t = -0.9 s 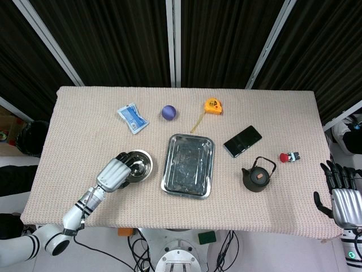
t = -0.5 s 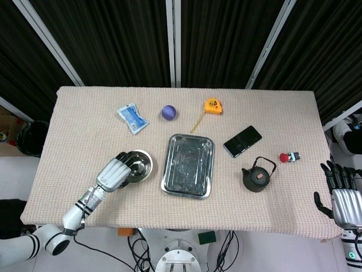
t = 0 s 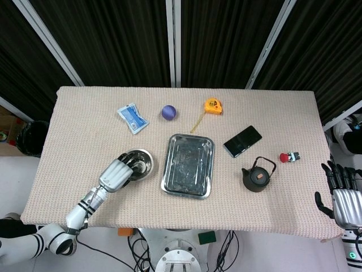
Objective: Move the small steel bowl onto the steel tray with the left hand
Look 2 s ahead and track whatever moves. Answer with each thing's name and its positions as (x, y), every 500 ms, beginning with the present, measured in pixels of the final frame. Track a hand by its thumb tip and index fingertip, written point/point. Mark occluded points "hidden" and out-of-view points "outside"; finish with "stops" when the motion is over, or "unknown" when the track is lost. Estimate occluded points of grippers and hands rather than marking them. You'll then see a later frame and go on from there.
small steel bowl: (137, 164) (142, 163) (166, 160) (186, 162) (186, 162)
left robot hand: (132, 177)/(139, 164) (134, 175)/(140, 163) (158, 171)/(165, 159) (177, 172)/(184, 160) (176, 173)/(187, 161)
right robot hand: (317, 193)/(323, 164) (318, 192)/(324, 164) (319, 192)/(326, 164) (323, 192)/(331, 164) (324, 192)/(331, 163)

